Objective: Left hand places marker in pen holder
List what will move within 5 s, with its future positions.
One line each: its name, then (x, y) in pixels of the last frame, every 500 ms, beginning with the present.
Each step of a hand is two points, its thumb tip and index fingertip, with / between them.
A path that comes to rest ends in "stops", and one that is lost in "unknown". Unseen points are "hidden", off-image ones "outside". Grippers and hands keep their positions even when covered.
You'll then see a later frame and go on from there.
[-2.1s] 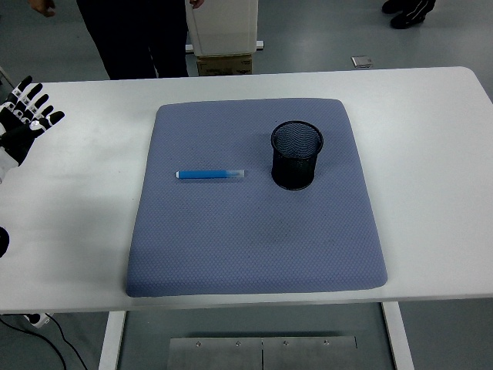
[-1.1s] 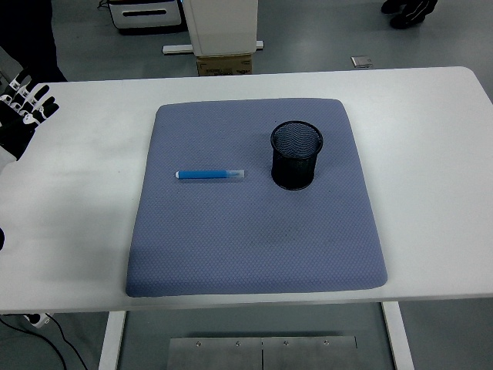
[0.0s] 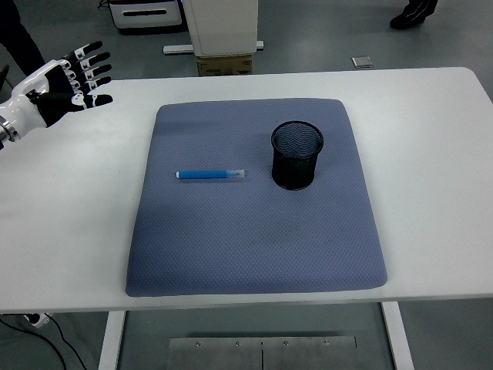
blue marker with translucent cap: (210, 174) (210, 174) (210, 174) (210, 174) (210, 174) (210, 175) (209, 179) (208, 183) (205, 187) (204, 188) (207, 185)
black and white robot hand: (112, 99)/(101, 44) (159, 128)/(172, 65) (176, 164)/(212, 107) (179, 185)/(225, 135) (184, 193)/(229, 149) (192, 196)/(231, 160) (197, 193)/(227, 176) (198, 190)/(221, 182) (200, 189)/(218, 187) (200, 191)/(215, 190) (204, 188)/(218, 187)

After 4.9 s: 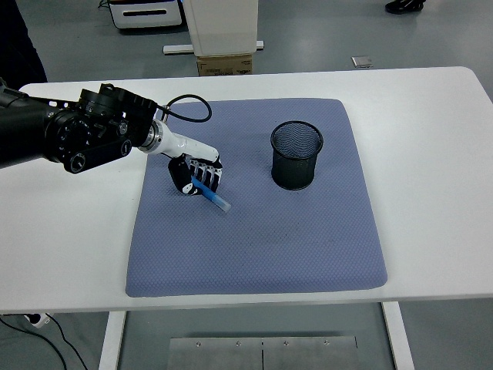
blue marker with translucent cap: (203, 189) (220, 169) (253, 137) (284, 119) (293, 112) (301, 112) (301, 102) (305, 96) (321, 102) (331, 112) (327, 110)
black and white robot hand: (200, 192)/(214, 191) (216, 172)/(231, 170) (245, 141)/(262, 136) (277, 122)/(290, 116) (286, 115)/(297, 108) (293, 117)/(308, 107) (292, 107)/(306, 96) (296, 101)/(309, 89) (311, 109)/(323, 95) (323, 121)/(333, 106) (320, 118)/(329, 104)

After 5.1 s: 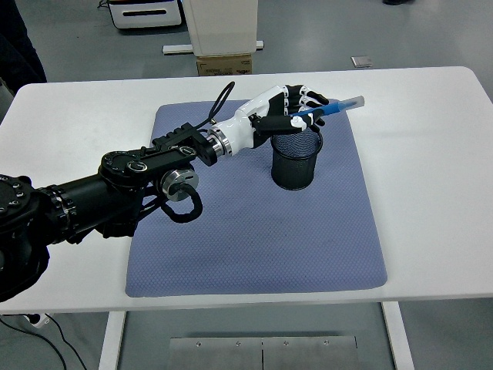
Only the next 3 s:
blue marker with translucent cap: (326, 109) (325, 110) (299, 152) (288, 159) (294, 161) stops
black and white robot hand: (319, 117)/(328, 103) (319, 117)/(328, 103) (324, 127)/(322, 69) (295, 90)/(287, 27) (172, 76)/(152, 24) (87, 99)/(56, 58) (70, 127)/(39, 95)

